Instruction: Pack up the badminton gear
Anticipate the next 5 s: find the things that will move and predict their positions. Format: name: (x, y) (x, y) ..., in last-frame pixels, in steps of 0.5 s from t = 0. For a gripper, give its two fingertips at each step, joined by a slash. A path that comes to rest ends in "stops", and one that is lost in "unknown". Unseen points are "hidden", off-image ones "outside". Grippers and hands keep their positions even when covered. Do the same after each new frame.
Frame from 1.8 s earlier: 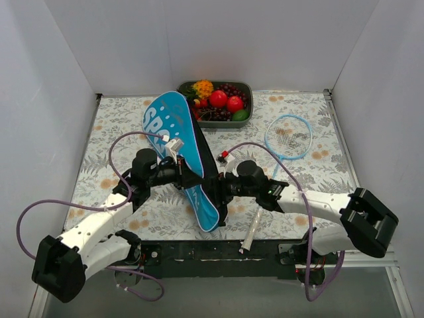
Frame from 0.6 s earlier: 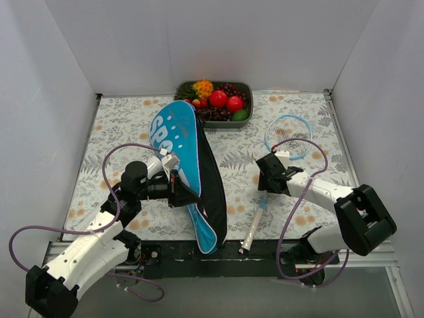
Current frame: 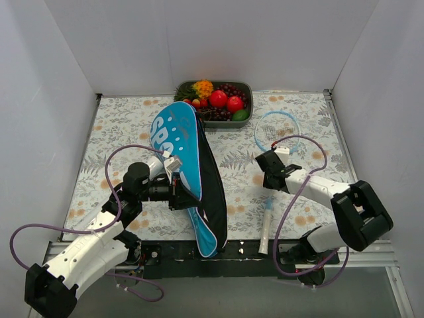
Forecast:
blue racket bag: (190, 169) (190, 169) (190, 169) (189, 169) (189, 169) (189, 169) (187, 171) (186, 173) (183, 180) (180, 187) (183, 188)
blue badminton racket: (274, 168) (265, 175) (256, 181) (253, 185) (250, 186) (231, 190) (211, 184) (193, 169) (192, 173) (192, 179) (194, 180)
white shuttlecock tube: (114, 196) (114, 196) (114, 196) (114, 196) (114, 196) (113, 196) (112, 197) (109, 199) (101, 206) (93, 214) (91, 213)
robot's left gripper: (201, 203)/(202, 203) (201, 203)/(202, 204) (201, 203)/(202, 203) (201, 203)/(202, 203) (201, 202)/(202, 203) (201, 202)/(202, 203) (201, 202)/(202, 203) (202, 204)/(202, 204) (202, 205)/(203, 206) (204, 211)/(204, 212) (206, 215)/(206, 216)
robot's right gripper: (272, 183)/(272, 183) (263, 171)/(263, 171) (257, 194)/(257, 194) (264, 199)/(264, 199) (258, 202)/(258, 202) (236, 207)/(236, 207) (215, 191)/(215, 191) (195, 168)/(195, 168) (187, 170)/(194, 166) (221, 160)/(236, 153) (205, 156)/(218, 154)

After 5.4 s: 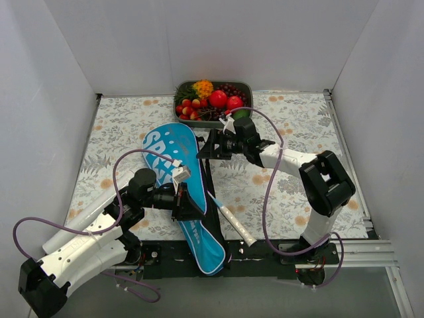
blue racket bag: (185, 189) (185, 189) (185, 188) (193, 178) (202, 164) (214, 140) (227, 143) (231, 139) stops
blue badminton racket: (196, 180) (196, 180) (195, 179) (200, 172) (205, 161) (214, 140) (227, 142) (232, 140) stops
robot's left gripper: (206, 217)/(206, 217) (206, 217)/(206, 218) (206, 217)/(206, 217) (206, 217)/(206, 218) (204, 204)/(205, 205) (201, 181)/(202, 181) (204, 178)/(205, 179) (211, 174)/(212, 175) (214, 176)/(215, 176) (216, 176)/(217, 176) (216, 180)/(217, 180)
robot's right gripper: (197, 155)/(209, 156) (188, 158)/(197, 161) (186, 157)/(186, 157) (176, 147)/(176, 147) (189, 125)/(189, 125) (214, 109)/(214, 109) (233, 119)/(233, 119) (229, 142)/(240, 142) (225, 186)/(235, 185) (220, 200)/(230, 201) (216, 201)/(223, 203)

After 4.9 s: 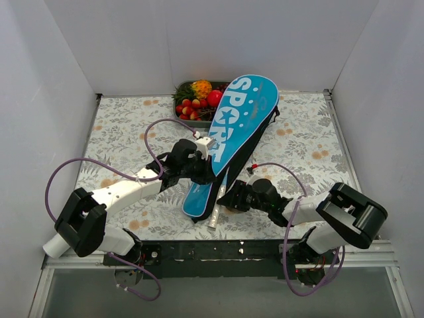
blue racket bag: (233, 138) (233, 139) (233, 139) (233, 141) (234, 144) (232, 148) (230, 151) (230, 151) (230, 154) (235, 163) (242, 180)
robot's left gripper: (216, 179)/(217, 179) (215, 180)/(216, 181) (217, 182)/(218, 182) (217, 185)/(218, 186) (219, 187)/(220, 187) (215, 192)/(216, 192) (214, 195)/(214, 196) (214, 199)/(215, 199) (215, 202)/(216, 202) (212, 206)/(213, 207) (212, 179)/(215, 181)
robot's right gripper: (217, 200)/(225, 202) (216, 203)/(218, 203) (212, 194)/(215, 195) (205, 194)/(208, 194) (210, 194)/(221, 194) (250, 165)/(267, 169) (270, 140)/(285, 148) (267, 131)/(278, 140) (262, 123)/(266, 126) (274, 128)/(275, 129) (292, 149)/(293, 150)

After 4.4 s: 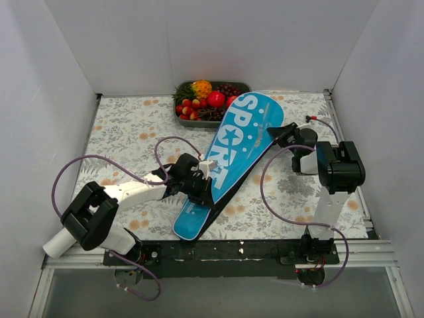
blue racket bag: (233, 158) (240, 175) (247, 192) (244, 193) (240, 192) (236, 180) (235, 164) stops
robot's left gripper: (214, 206)/(215, 207) (211, 182)/(214, 184) (220, 201)/(222, 203) (222, 213)/(224, 214) (215, 222)/(217, 223) (210, 205)/(212, 206) (197, 183)/(199, 183) (192, 183)/(194, 183) (192, 184)/(194, 184) stops
robot's right gripper: (269, 129)/(270, 129) (288, 133)/(289, 134) (300, 175)/(303, 180) (290, 165)/(303, 176) (275, 169)/(290, 173) (272, 169)/(288, 173) (276, 175)/(292, 178) (276, 180)/(286, 182) (276, 181)/(283, 183) (280, 177)/(293, 181) (284, 174)/(293, 177)

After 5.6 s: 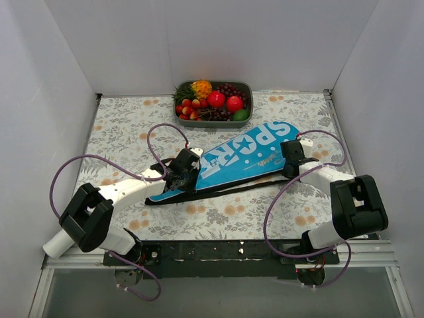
blue racket bag: (235, 161) (236, 162) (236, 162) (235, 162) (235, 161) (235, 160) (235, 160) (231, 160) (227, 160) stops
robot's left gripper: (192, 187)/(195, 188) (192, 187)/(195, 188) (193, 187)/(195, 188) (193, 188)/(195, 188) (193, 189)/(195, 189) (193, 189)/(195, 189) (193, 189)/(195, 189) (203, 169)/(208, 172) (200, 162)/(209, 168) (201, 159)/(209, 164) (208, 163)/(214, 168)
robot's right gripper: (291, 173)/(296, 175) (293, 173)/(301, 176) (285, 174)/(293, 176) (285, 174)/(291, 176) (288, 171)/(293, 173) (293, 171)/(294, 171) (292, 168)/(292, 168) (287, 168)/(287, 168) (283, 169)/(283, 169) stops

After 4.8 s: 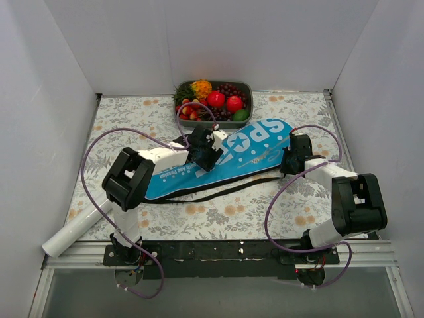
blue racket bag: (227, 160) (225, 160) (233, 162) (242, 165) (252, 172) (264, 179) (268, 176) (268, 177) (266, 172) (256, 159) (256, 159)
robot's left gripper: (206, 162)/(213, 168) (212, 165)/(213, 167) (215, 166)/(216, 167) (221, 172)/(223, 173) (232, 184)/(234, 184) (247, 188)/(249, 188) (251, 185)/(252, 185) (251, 184)/(252, 184) (249, 181)/(251, 181) (236, 156)/(243, 157) (220, 133)/(237, 142)
robot's right gripper: (282, 169)/(282, 169) (281, 170)/(281, 170) (250, 178)/(250, 178) (220, 197)/(220, 197) (221, 221)/(221, 221) (221, 246)/(221, 246) (207, 252)/(207, 252) (194, 253)/(199, 250) (203, 248)/(222, 238) (231, 233)/(252, 227) (246, 193)/(269, 190)

